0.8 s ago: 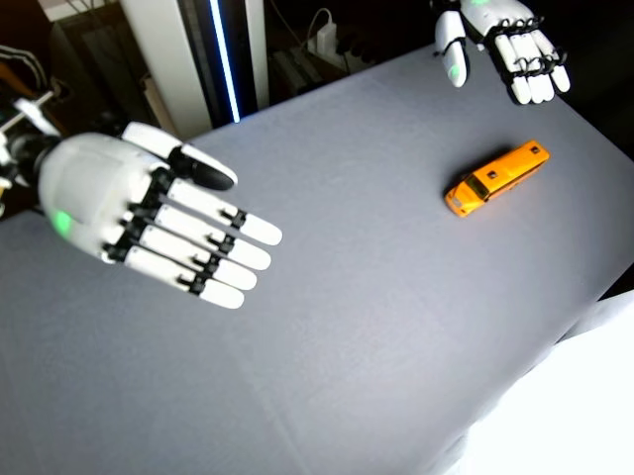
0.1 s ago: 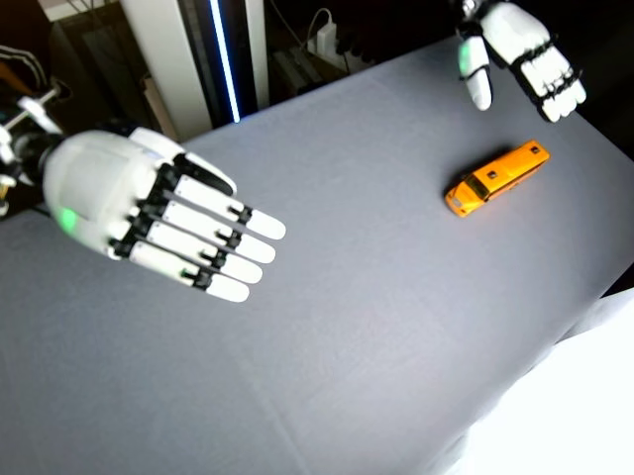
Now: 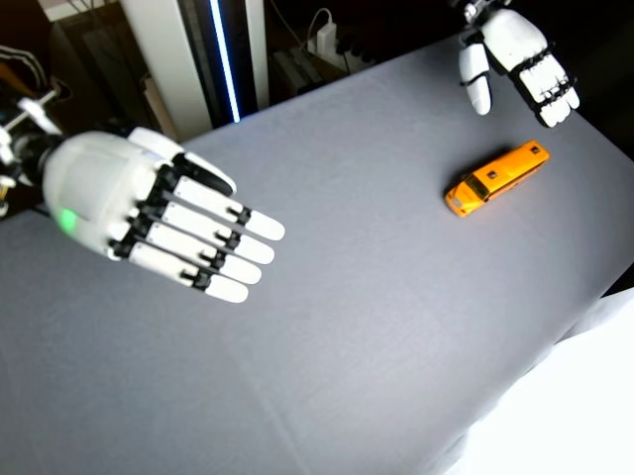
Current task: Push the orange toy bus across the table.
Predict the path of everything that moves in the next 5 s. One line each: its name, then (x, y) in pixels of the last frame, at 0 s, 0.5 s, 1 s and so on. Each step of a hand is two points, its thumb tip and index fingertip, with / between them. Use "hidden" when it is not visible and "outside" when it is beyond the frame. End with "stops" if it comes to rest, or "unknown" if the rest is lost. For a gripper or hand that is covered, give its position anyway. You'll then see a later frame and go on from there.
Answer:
orange toy bus: (497, 178) (497, 178) (496, 179) (491, 182) (460, 200) (403, 234) (345, 268) (291, 301) (248, 327) (205, 353) (171, 374)
left robot hand: (233, 191)/(281, 233) (231, 195)/(279, 234) (232, 196)/(281, 234) (233, 197)/(283, 234) (233, 195)/(283, 232) (232, 186)/(281, 221) (230, 177)/(280, 211) (229, 168)/(279, 201) (228, 162)/(279, 192) (228, 156)/(280, 183) (228, 151)/(280, 175)
right robot hand: (483, 112)/(551, 125) (497, 112)/(563, 118) (488, 123)/(550, 133) (476, 133)/(536, 147) (458, 134)/(519, 154) (455, 110)/(526, 129) (452, 86)/(533, 105) (450, 67)/(537, 86) (453, 69)/(535, 85) (456, 72)/(533, 84) (458, 74)/(531, 83)

